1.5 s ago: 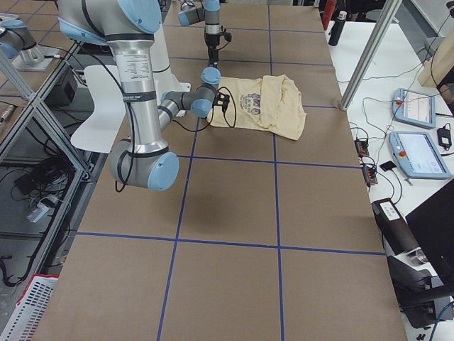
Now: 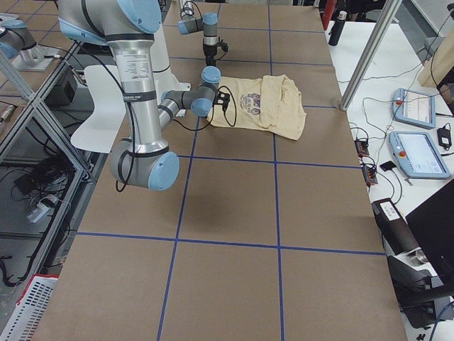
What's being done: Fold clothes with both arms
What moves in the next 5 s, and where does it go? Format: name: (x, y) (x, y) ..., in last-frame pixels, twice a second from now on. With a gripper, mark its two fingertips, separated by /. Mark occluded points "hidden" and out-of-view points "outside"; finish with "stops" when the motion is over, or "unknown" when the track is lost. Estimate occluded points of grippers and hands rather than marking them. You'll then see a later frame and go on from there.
pale yellow T-shirt: (259, 105) (259, 105) (259, 105) (259, 105) (258, 105) (256, 105) (254, 105) (250, 106) (245, 106) (240, 107) (245, 107)
robot's left gripper: (209, 75)/(212, 79) (209, 76)/(211, 80) (209, 75)/(211, 80) (209, 75)/(211, 80) (210, 78)/(210, 78) (210, 75)/(210, 75) (204, 72)/(204, 72) (193, 72)/(193, 72) (189, 67)/(189, 67) (201, 61)/(201, 62) (217, 56)/(217, 56)
robot's right gripper: (205, 116)/(205, 116) (206, 116)/(206, 116) (206, 117)/(206, 117) (206, 117)/(206, 118) (206, 118)/(206, 118) (205, 117)/(205, 118) (196, 117)/(196, 117) (181, 115)/(181, 115) (178, 118)/(178, 118) (191, 114)/(191, 114) (214, 110)/(214, 110)

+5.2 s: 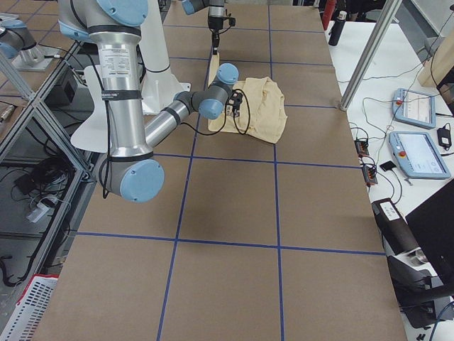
pale yellow T-shirt: (248, 107) (251, 107) (255, 107) (257, 108) stops
robot's left gripper: (223, 56)/(223, 56) (239, 53)/(239, 53) (245, 52)/(246, 52) (252, 59)/(252, 59) (259, 64)/(259, 64) (265, 70)/(265, 70) (271, 78)/(271, 78) (274, 78)/(274, 78) stops
robot's right gripper: (224, 109)/(224, 109) (243, 108)/(243, 108) (254, 110)/(254, 110) (261, 110)/(261, 111) (265, 113)/(265, 114) (270, 118)/(270, 118) (275, 126)/(275, 126) (278, 128)/(278, 129) (281, 126)/(281, 126) (283, 126)/(283, 126) (278, 127)/(278, 127)

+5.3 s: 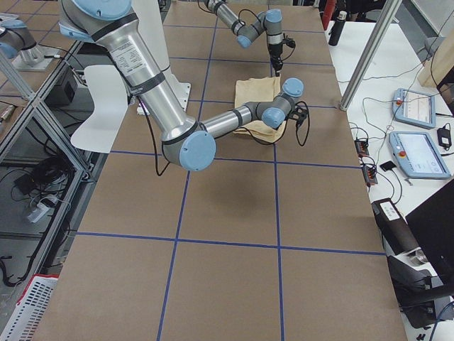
robot's left gripper: (277, 77)/(277, 77) (277, 79)/(277, 79) (277, 78)/(278, 79) (276, 71)/(281, 75) (272, 62)/(278, 66) (271, 59)/(276, 62) stops
robot's right gripper: (276, 127)/(276, 128) (276, 129)/(276, 129) (277, 127)/(276, 130) (282, 121)/(275, 134) (269, 119)/(262, 134) (251, 116)/(244, 131) (245, 119)/(238, 133) (241, 121)/(234, 134) (238, 124)/(232, 135) (235, 126)/(233, 131) (233, 127)/(233, 128)

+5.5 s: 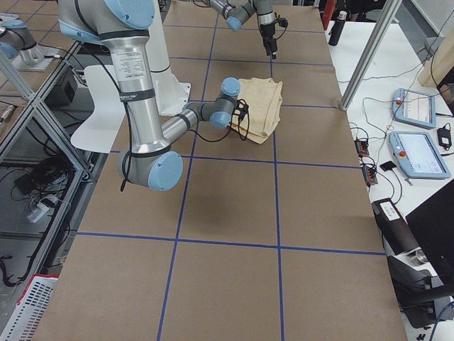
pale yellow T-shirt: (252, 108) (242, 106) (232, 104) (229, 104) stops
robot's left gripper: (269, 57)/(274, 60) (268, 57)/(273, 60) (268, 56)/(273, 60) (267, 57)/(272, 61) (257, 60)/(261, 63) (245, 68)/(249, 71) (243, 73)/(245, 75) (242, 76)/(244, 78) stops
robot's right gripper: (224, 120)/(224, 120) (205, 107)/(205, 108) (190, 94)/(189, 94) (194, 90)/(189, 96) (226, 85)/(217, 97) (242, 84)/(233, 98) stops

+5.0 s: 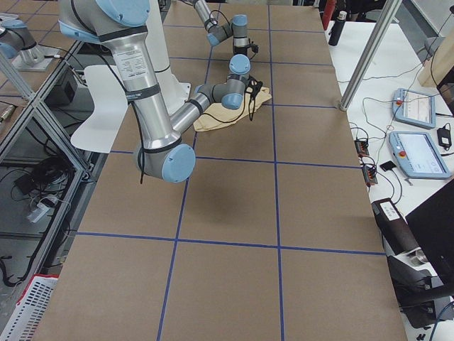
pale yellow T-shirt: (228, 104) (228, 104) (229, 104) (232, 103) (238, 102) (245, 101) (252, 99) (257, 98) stops
robot's left gripper: (240, 78)/(242, 80) (241, 79)/(242, 80) (242, 79)/(242, 79) (256, 78)/(256, 78) (270, 83)/(270, 83) (278, 89)/(279, 89) (286, 87)/(286, 87) (290, 82)/(290, 82) (290, 79)/(292, 80) (286, 67)/(291, 72) (280, 56)/(283, 61)
robot's right gripper: (244, 87)/(235, 101) (244, 87)/(235, 101) (245, 88)/(236, 102) (248, 87)/(239, 102) (250, 88)/(241, 103) (251, 91)/(243, 106) (251, 92)/(243, 107) (251, 92)/(243, 108) (250, 92)/(243, 108) (246, 94)/(243, 110) (239, 91)/(239, 104)

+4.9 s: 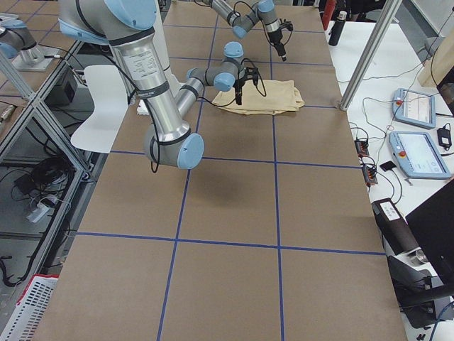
robot's right gripper: (241, 91)/(240, 105) (230, 95)/(233, 106) (226, 99)/(230, 108) (225, 103)/(229, 112) (225, 105)/(229, 114) (228, 108)/(232, 117) (231, 113)/(235, 123) (235, 104)/(239, 114) (244, 98)/(249, 107) (246, 100)/(251, 109) (246, 104)/(251, 112)

